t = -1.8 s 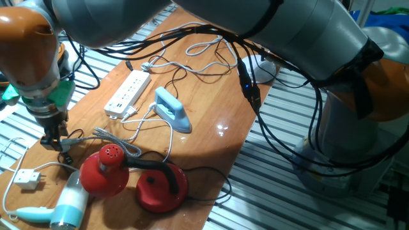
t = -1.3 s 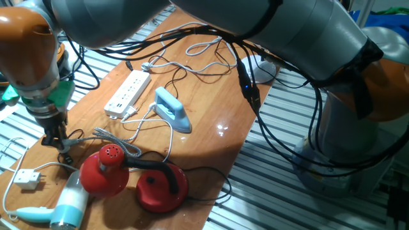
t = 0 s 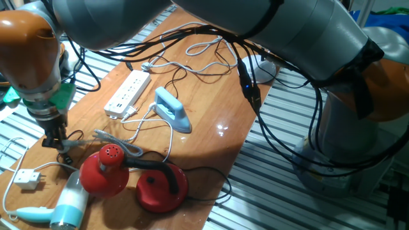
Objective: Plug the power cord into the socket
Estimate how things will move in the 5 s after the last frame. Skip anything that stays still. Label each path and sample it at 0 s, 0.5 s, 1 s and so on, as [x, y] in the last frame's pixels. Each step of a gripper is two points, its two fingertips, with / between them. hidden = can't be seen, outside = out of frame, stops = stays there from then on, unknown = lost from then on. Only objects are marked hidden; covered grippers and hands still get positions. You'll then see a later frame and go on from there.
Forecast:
white power plug: [64, 146] [64, 146] [61, 137] [62, 127] [73, 123] [79, 121] [81, 120] [82, 119] [82, 120] [83, 118] [94, 109]
gripper: [57, 146]/[60, 139] [57, 145]/[60, 139] [54, 137]/[56, 131] [54, 126]/[58, 120] [65, 122]/[68, 116] [73, 120]/[76, 115] [74, 118]/[78, 113] [74, 118]/[79, 113] [74, 118]/[79, 113] [75, 116]/[80, 112] [86, 107]/[91, 103]

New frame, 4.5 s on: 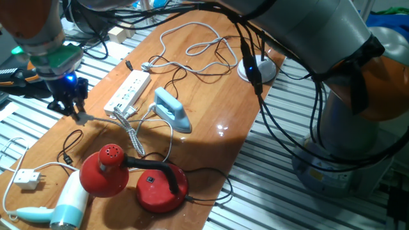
white power plug: [83, 118] [94, 109] [103, 99] [109, 92] [111, 91] [112, 91] [113, 90] [116, 89] [119, 87] stops
gripper: [75, 117]/[80, 112] [86, 107]/[90, 103] [96, 96]/[100, 92] [103, 91]/[107, 87] [107, 89]/[111, 85] [107, 90]/[111, 86] [107, 90]/[111, 85] [113, 88]/[117, 84] [115, 85]/[118, 81] stops

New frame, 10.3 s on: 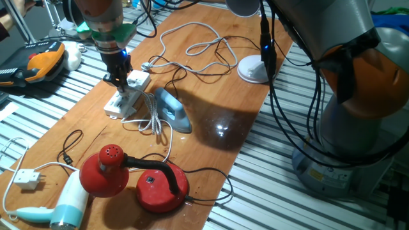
gripper: [120, 89]/[123, 85] [120, 90]/[123, 86] [121, 90]/[124, 87] [121, 91]/[124, 87] [121, 92]/[124, 89] [122, 94]/[125, 90] [122, 94]/[125, 91] [120, 96]/[127, 87] [117, 86]/[125, 76] [120, 76]/[127, 68] [124, 68]/[127, 65]

